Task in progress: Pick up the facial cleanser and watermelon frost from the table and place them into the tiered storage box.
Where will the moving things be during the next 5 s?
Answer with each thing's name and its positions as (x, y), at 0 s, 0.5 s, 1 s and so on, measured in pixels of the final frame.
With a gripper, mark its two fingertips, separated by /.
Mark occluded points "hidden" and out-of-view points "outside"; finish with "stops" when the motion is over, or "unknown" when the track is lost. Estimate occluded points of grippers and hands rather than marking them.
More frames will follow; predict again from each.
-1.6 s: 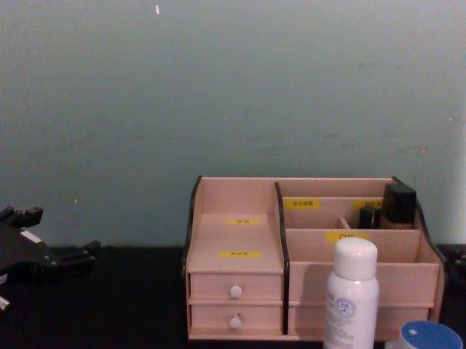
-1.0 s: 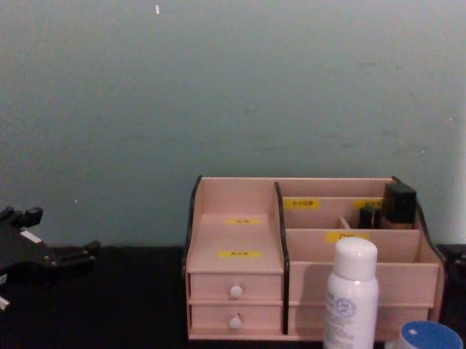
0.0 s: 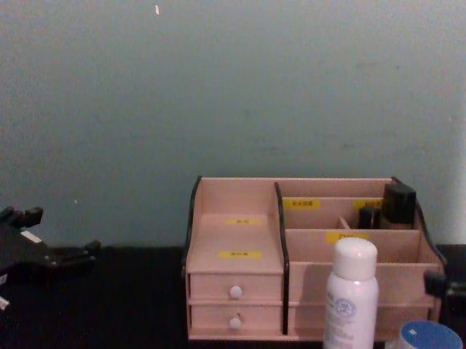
white spray bottle: (351, 314) (351, 314) (351, 314) (351, 314) (351, 314) (349, 316) (349, 311) (356, 230) (349, 164) (336, 151) (330, 168)
robot's right gripper: (432, 277)/outside (384, 317)/(420, 274) (347, 323)/(382, 285) (332, 327)/(367, 290) (333, 326)/(367, 290) (339, 317)/(360, 296) (340, 312)/(360, 290) (349, 222)/(370, 209) (342, 156)/(366, 148) (328, 145)/(353, 138) (321, 163)/(345, 155)

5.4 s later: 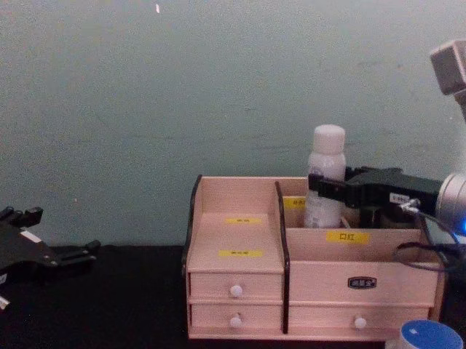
white spray bottle: (325, 184) (325, 200) stops
robot's right gripper: (315, 182)/(339, 173) (315, 199)/(339, 191) (314, 200)/(339, 191) (307, 202)/(347, 188) (326, 173)/(368, 157) (400, 207)/(439, 189) (432, 310)/outside outside/(465, 324) outside/(459, 329) outside/(447, 326) outside/(446, 326)

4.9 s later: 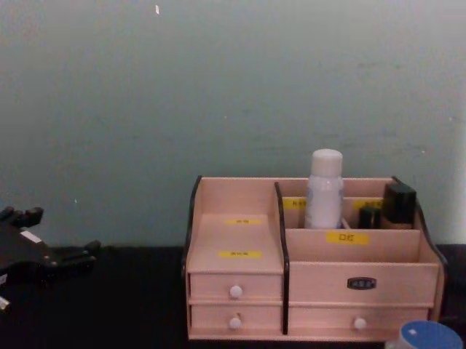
clear jar with blue lid: (425, 348) (425, 348) (424, 348) (413, 344) (349, 293) (291, 241) (254, 213) (243, 210) (240, 218) (240, 222) (240, 223)
robot's right gripper: outside/(446, 326) outside/(446, 326) outside/(440, 331) outside/(430, 326) (343, 285)/(365, 262) (276, 226)/(301, 207) (242, 203)/(268, 188) (230, 201)/(256, 185) (226, 213)/(252, 197) (227, 215)/(253, 199) (226, 218)/(255, 199)

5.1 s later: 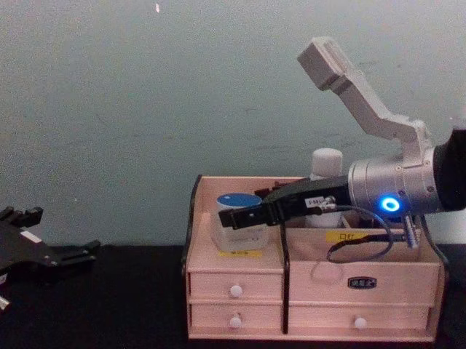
robot's right gripper: (224, 219)/(258, 198) (226, 210)/(263, 187) (279, 184)/(316, 162) (419, 190)/(464, 167) outside outside outside stops

